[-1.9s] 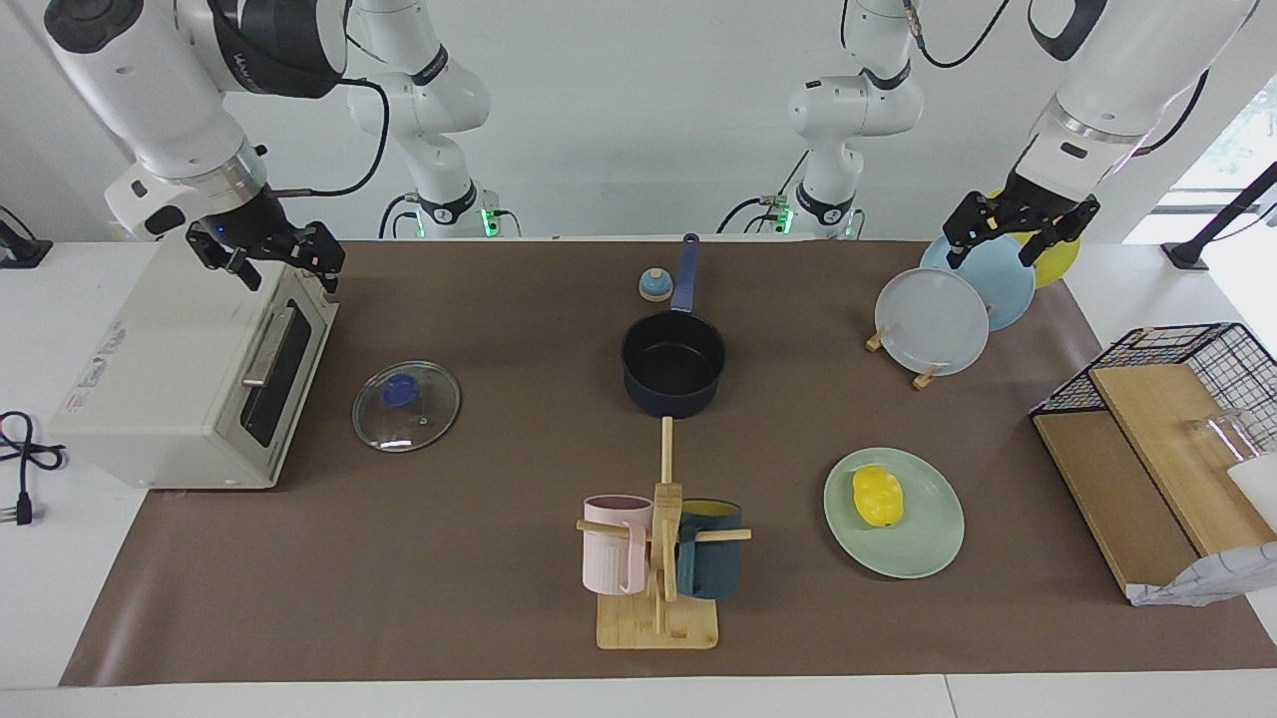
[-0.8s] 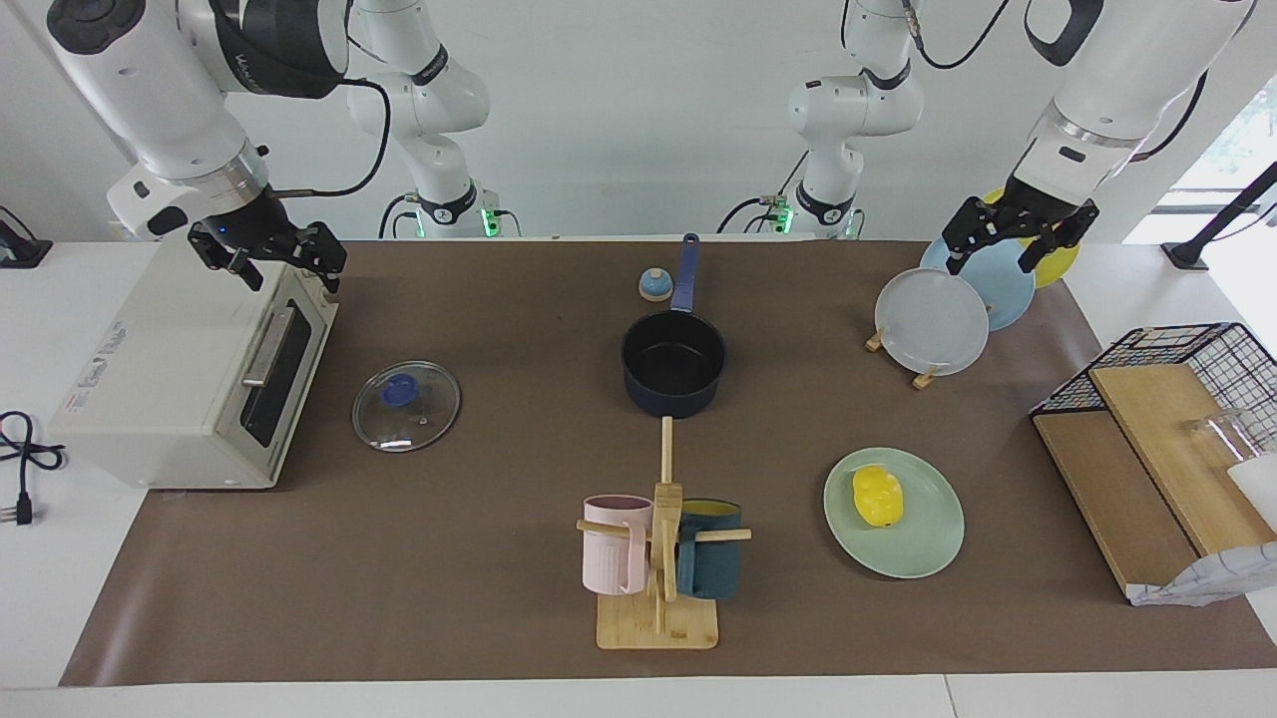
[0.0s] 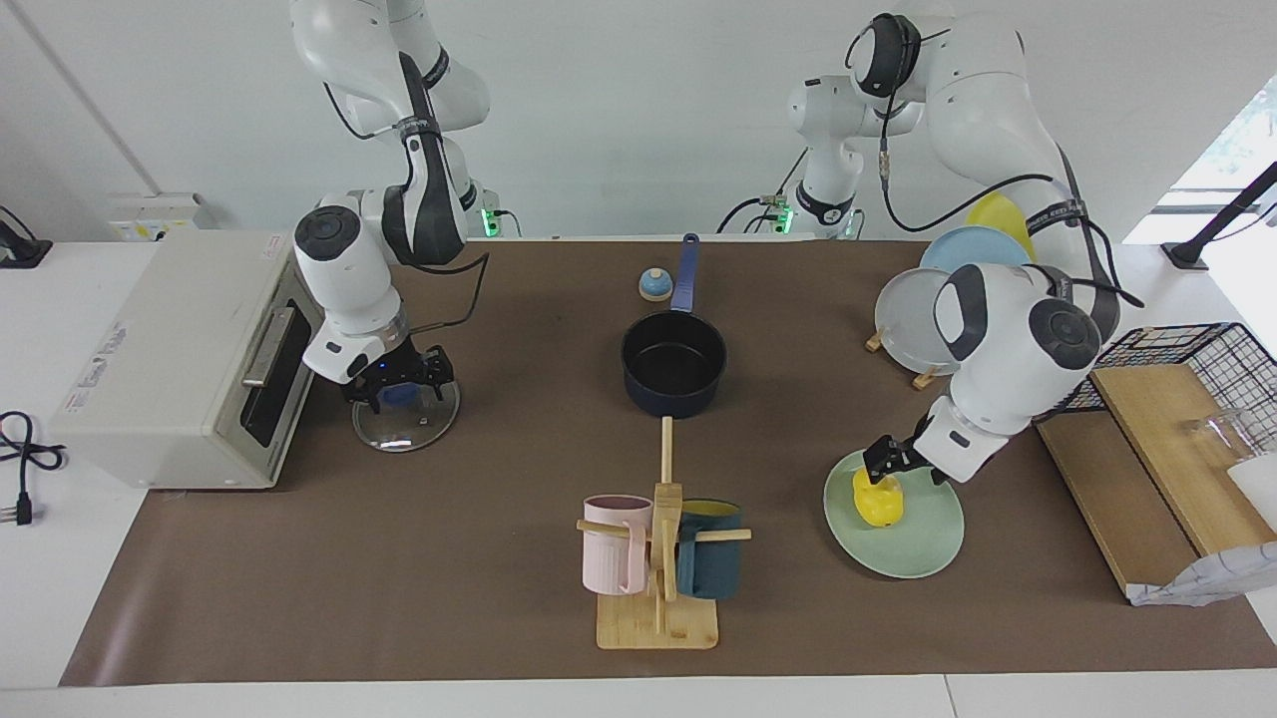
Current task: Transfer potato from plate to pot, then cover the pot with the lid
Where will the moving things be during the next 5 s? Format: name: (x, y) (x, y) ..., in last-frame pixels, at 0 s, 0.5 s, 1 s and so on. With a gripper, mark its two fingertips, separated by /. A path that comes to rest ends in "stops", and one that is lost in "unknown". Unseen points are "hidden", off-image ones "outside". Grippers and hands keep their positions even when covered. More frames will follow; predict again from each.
yellow potato: (878, 495) (878, 495) (879, 497) (880, 498) (883, 499) (842, 388) (750, 353) (701, 352) (680, 357) stops
glass lid with blue knob: (405, 405) (405, 405) (406, 405) (407, 405) (407, 405) (411, 401) (416, 393) (438, 378) (477, 365) stops
robot's left gripper: (879, 477)/(938, 477) (862, 497)/(921, 498) (865, 505)/(922, 502) (862, 508)/(918, 505) (868, 508)/(906, 506) (836, 408)/(877, 402) (685, 355)/(723, 353) (666, 365)/(701, 365) (656, 366)/(691, 368) (650, 366)/(686, 368) (675, 360)/(731, 359)
robot's right gripper: (377, 409)/(436, 396) (378, 410)/(434, 399) (378, 407)/(429, 396) (386, 407)/(424, 398) (386, 407)/(424, 397) (387, 403)/(425, 393) (396, 389)/(437, 376) (413, 368)/(457, 359) (462, 358)/(505, 351) stops

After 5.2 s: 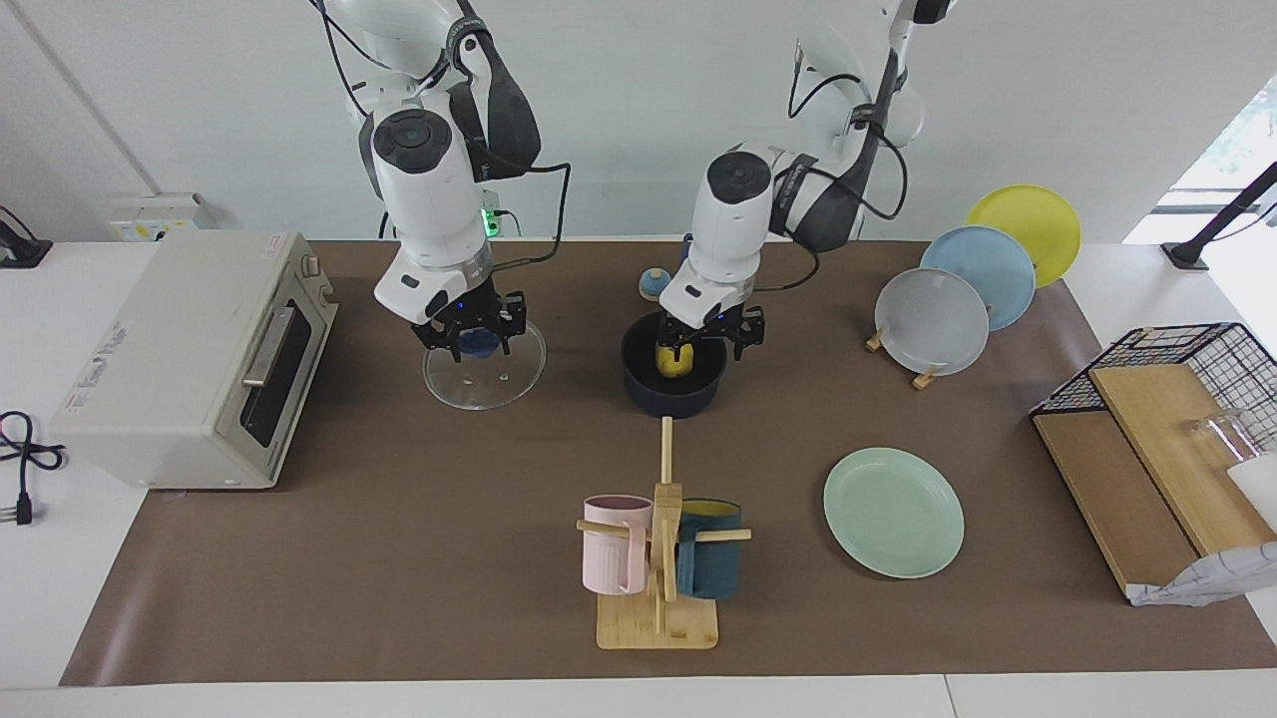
glass lid with blue knob: (483, 363) (563, 343) (632, 341) (682, 348) stops
robot's left gripper: (705, 351)/(764, 349) (850, 336)/(912, 330) (954, 313)/(1017, 310) (952, 285)/(1018, 283) (939, 271)/(1007, 270) (933, 261)/(1000, 260) stops
robot's right gripper: (460, 358)/(503, 351) (536, 335)/(579, 331) (636, 331)/(676, 330) (671, 344)/(709, 343) (664, 351)/(702, 351) (660, 353)/(698, 353) (658, 349)/(696, 350) (658, 348)/(696, 350) (657, 348)/(694, 350) (642, 348)/(697, 352) (612, 342)/(672, 348)

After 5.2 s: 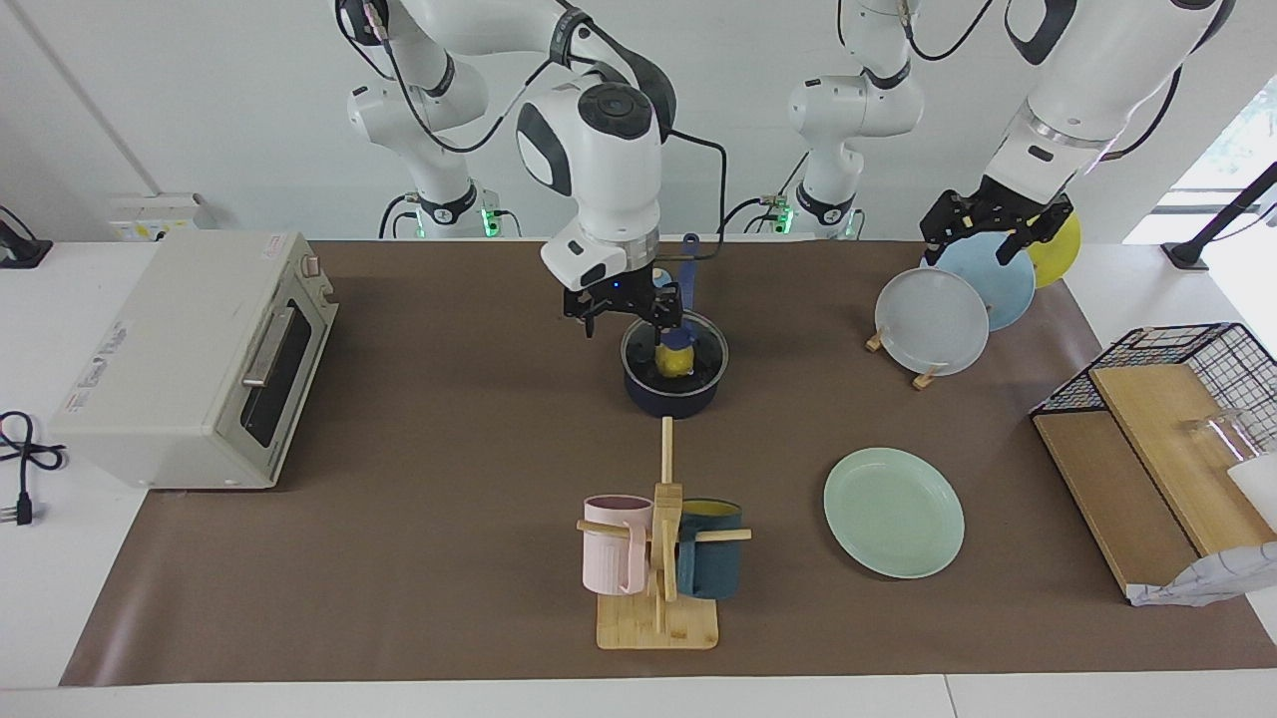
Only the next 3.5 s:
robot's right gripper: (585, 333)/(648, 340) (431, 308)/(503, 310) (315, 320)/(390, 320) (291, 301)/(362, 301) (295, 303)/(366, 303) (295, 302)/(366, 302) (273, 299)/(343, 302) (283, 299)/(354, 300)

